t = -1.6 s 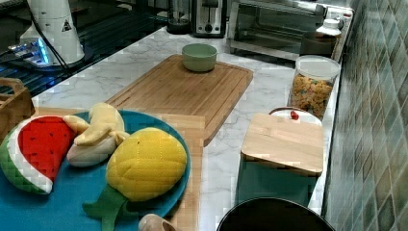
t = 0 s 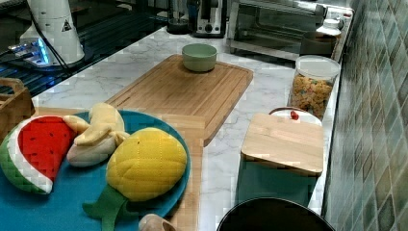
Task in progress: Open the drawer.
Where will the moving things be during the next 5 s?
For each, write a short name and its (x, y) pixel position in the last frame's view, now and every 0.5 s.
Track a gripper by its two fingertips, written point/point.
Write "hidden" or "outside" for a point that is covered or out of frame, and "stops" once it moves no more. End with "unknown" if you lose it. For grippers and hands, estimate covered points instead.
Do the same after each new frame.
black robot gripper: (205, 18)/(214, 6) (175, 28)/(181, 18) (153, 54)/(160, 42) (137, 74)/(146, 61) (129, 89)/(141, 75) (129, 103)/(143, 90) (129, 117)/(144, 105) (122, 123)/(133, 115) (119, 120)/(129, 115) (124, 103)/(135, 99) (129, 86)/(140, 82)

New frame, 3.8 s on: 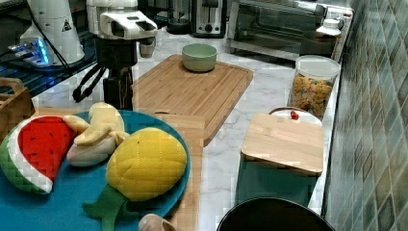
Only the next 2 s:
wooden drawer: hidden hidden (104, 126) (108, 118) (116, 105)
black robot gripper: (117, 126)/(127, 121) (122, 109)/(132, 105) (127, 92)/(138, 89) (132, 79)/(144, 76) (137, 68)/(150, 64)

